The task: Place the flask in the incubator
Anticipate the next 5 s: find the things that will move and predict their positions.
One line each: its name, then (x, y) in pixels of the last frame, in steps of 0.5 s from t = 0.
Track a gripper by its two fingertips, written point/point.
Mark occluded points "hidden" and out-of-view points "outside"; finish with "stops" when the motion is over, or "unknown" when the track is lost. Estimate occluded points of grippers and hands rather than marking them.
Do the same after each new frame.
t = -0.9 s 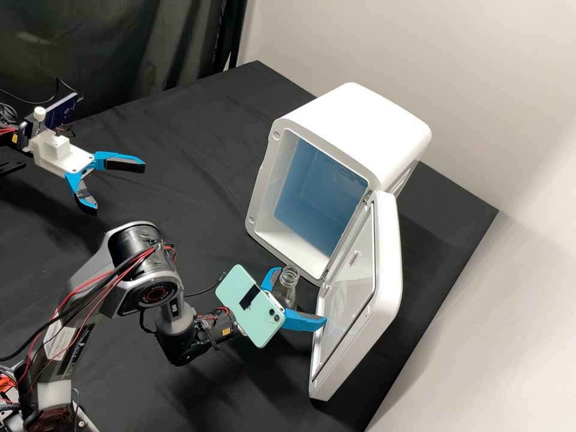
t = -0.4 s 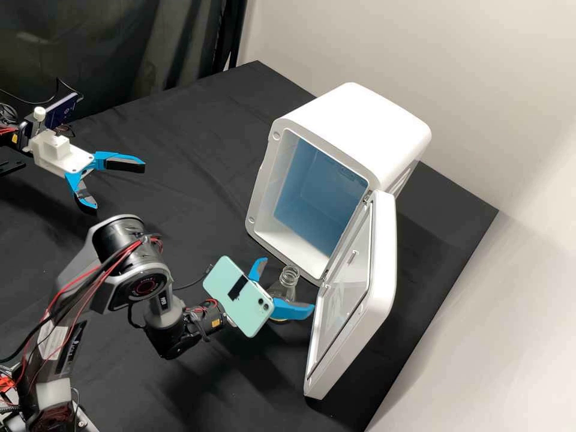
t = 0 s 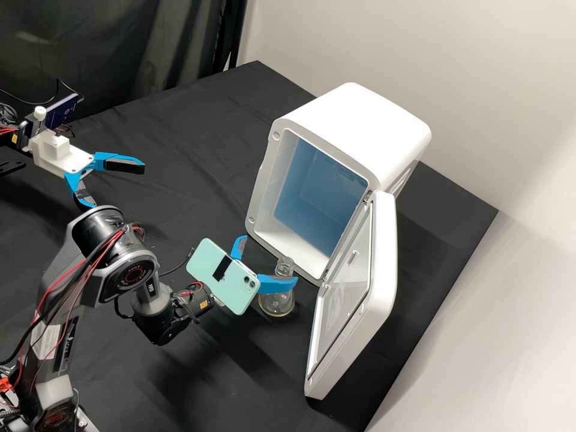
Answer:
right gripper: (248, 237)/(298, 278) (245, 236)/(295, 277) (253, 244)/(302, 288) (258, 249)/(306, 295) (263, 255)/(309, 301) (261, 256)/(308, 301) (265, 258)/(306, 299) (271, 261)/(302, 293) (275, 265)/(299, 289) (275, 265)/(299, 288) (282, 261)/(305, 285)

